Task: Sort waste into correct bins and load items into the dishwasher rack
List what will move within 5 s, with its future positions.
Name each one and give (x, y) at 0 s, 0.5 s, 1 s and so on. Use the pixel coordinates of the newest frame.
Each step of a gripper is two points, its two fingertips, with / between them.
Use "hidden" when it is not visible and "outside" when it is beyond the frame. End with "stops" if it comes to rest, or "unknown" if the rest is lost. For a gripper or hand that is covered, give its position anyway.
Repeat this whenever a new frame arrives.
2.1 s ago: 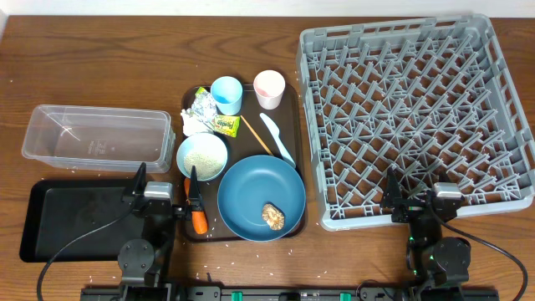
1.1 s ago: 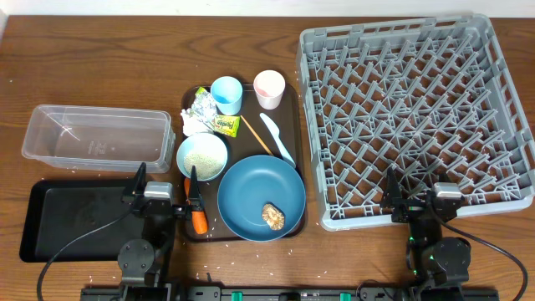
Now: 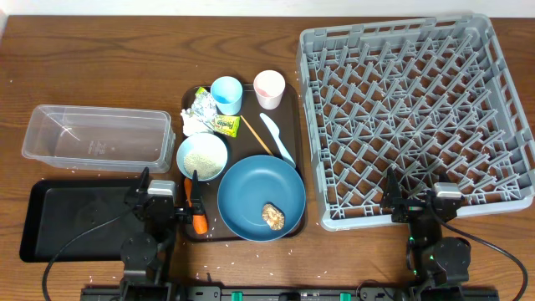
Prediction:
robot's left gripper: (151, 170)/(196, 173) (151, 170)/(196, 173) (151, 170)/(196, 173) (152, 170)/(196, 173) (152, 162)/(197, 167) (159, 136)/(204, 132) (176, 104)/(216, 96) (198, 90)/(225, 86) (207, 96)/(216, 95) (211, 101)/(212, 101) (206, 92)/(207, 92)
robot's right gripper: (391, 169)/(437, 171) (391, 169)/(437, 171) (391, 169)/(437, 171) (379, 173)/(419, 169) (373, 173)/(412, 161) (363, 129)/(404, 128) (362, 128)/(403, 131) (365, 127)/(407, 131) stops

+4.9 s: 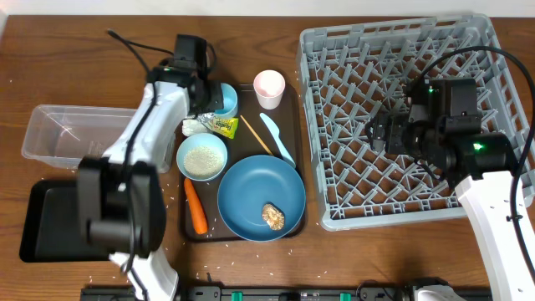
light blue cup: (223, 100) (249, 85) (284, 100) (293, 107) (319, 93) (345, 79) (400, 100) (475, 143) (448, 159) (437, 167) (437, 167)
robot's left gripper: (208, 100)/(209, 99) (237, 85)/(238, 85) (272, 97)/(272, 97) (276, 103)/(276, 103) (275, 104)/(275, 104) (266, 95)/(276, 96) (236, 98)/(258, 97) (234, 98)/(257, 97) (234, 98)/(257, 97) (227, 95)/(254, 94) (246, 79)/(276, 89)
robot's right gripper: (368, 128)/(405, 131) (348, 111)/(378, 105) (325, 122)/(334, 90) (307, 148)/(307, 103) (292, 132)/(295, 104) (310, 109)/(319, 87) (425, 113)/(446, 119) (466, 148)/(486, 163) (444, 153)/(461, 167) (438, 137)/(464, 159) (408, 106)/(438, 118)

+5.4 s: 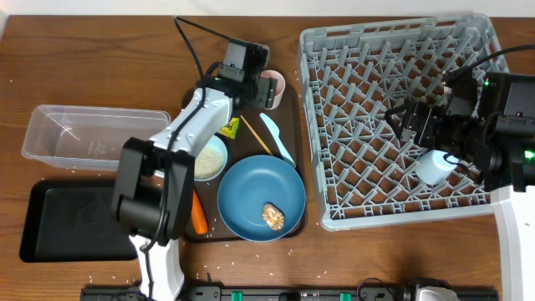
pink cup: (269, 89) (267, 96) (263, 80) (258, 84) (268, 94) (273, 102) (271, 109) (271, 111) (272, 110) (297, 85) (349, 85)
robot's left gripper: (246, 83)/(272, 89) (256, 93)/(257, 93) (254, 75)/(255, 75) (248, 79)/(249, 79) (265, 95)/(265, 95) (270, 99)/(270, 99) (268, 108)/(268, 109) (267, 108)/(267, 108) (267, 107)/(267, 107) (267, 101)/(268, 108) (256, 85)/(266, 88)
robot's right gripper: (388, 115)/(420, 124) (389, 116)/(421, 125) (383, 116)/(416, 121) (338, 132)/(343, 99) (290, 139)/(298, 91) (288, 122)/(305, 75) (291, 148)/(293, 87) (293, 154)/(289, 92) (274, 142)/(273, 95) (284, 119)/(286, 83) (370, 74)/(385, 67)

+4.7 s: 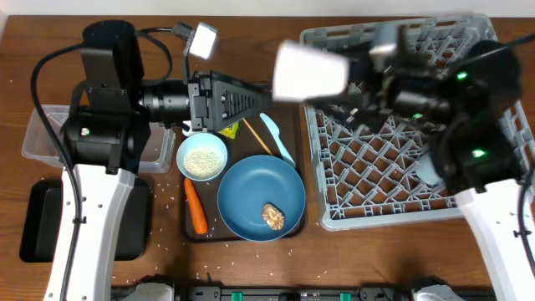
pink cup: (310, 73) (376, 93) (441, 113) (434, 119) (423, 127) stops
yellow and silver wrapper: (212, 116) (212, 116) (212, 116) (212, 116) (212, 116) (212, 116) (212, 116) (212, 116) hidden hidden (221, 105)
robot's left gripper: (262, 91)/(267, 98) (252, 90)/(264, 91) (247, 91)/(262, 91) (246, 92)/(261, 92) (231, 104)/(252, 102) (203, 136)/(233, 134) (206, 138)/(225, 136) (214, 144)/(228, 142) (220, 144)/(227, 143) (226, 145)/(227, 145) (222, 141)/(223, 141)
robot's right gripper: (314, 94)/(321, 63) (405, 87)/(425, 92) (439, 114)/(463, 126) (429, 114)/(450, 126) (420, 100)/(451, 119) (382, 87)/(416, 94) (367, 103)/(398, 107) stops

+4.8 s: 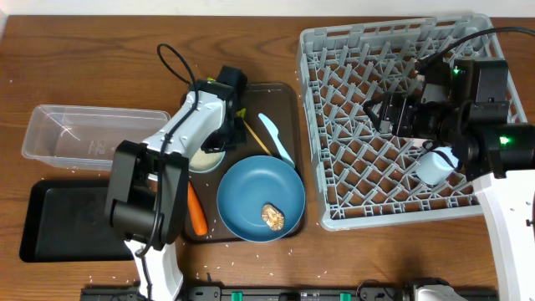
small light blue bowl: (201, 150) (201, 150) (201, 150) (201, 150) (201, 150) hidden hidden hidden (99, 192) (94, 202) (89, 203)
white rice: (201, 155) (201, 155) (201, 155) (201, 155) (201, 155) hidden hidden hidden (100, 203) (108, 229) (112, 234)
robot's left gripper: (224, 149)/(225, 149) (216, 125)/(217, 125) (208, 127)/(226, 125) (213, 142)/(229, 142) (221, 146)/(227, 146) (224, 151)/(225, 151) (212, 137)/(213, 137) (143, 144)/(144, 143) (104, 170)/(105, 169) (91, 189)/(91, 189) (89, 192)/(89, 191)

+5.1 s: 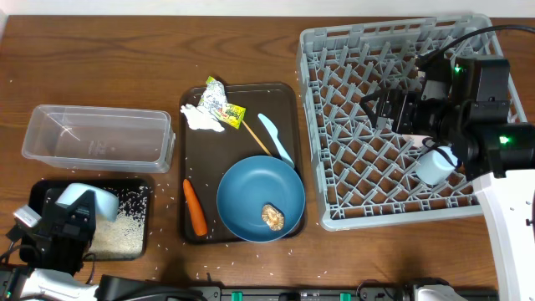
small light blue bowl: (88, 203) (86, 203) (90, 202) (91, 203) (96, 198) (104, 180) (196, 90) (294, 87) (343, 70) (346, 81) (350, 85)
robot's left gripper: (89, 193)/(89, 192) (90, 193)/(90, 193) (93, 193)/(93, 193) (95, 193)/(95, 193) (97, 188)/(97, 187) (113, 169)/(113, 169) (214, 98)/(214, 99) (310, 88)/(310, 88) (353, 72)/(353, 73) (354, 80)/(354, 80) (362, 83)/(362, 84)
robot's right gripper: (364, 101)/(401, 107) (363, 101)/(401, 107) (364, 101)/(401, 106) (363, 99)/(401, 104) (364, 97)/(401, 102) (364, 92)/(402, 96) (366, 91)/(404, 95) (396, 87)/(434, 98) (412, 94)/(451, 110) (412, 98)/(452, 115) (411, 104)/(451, 121)

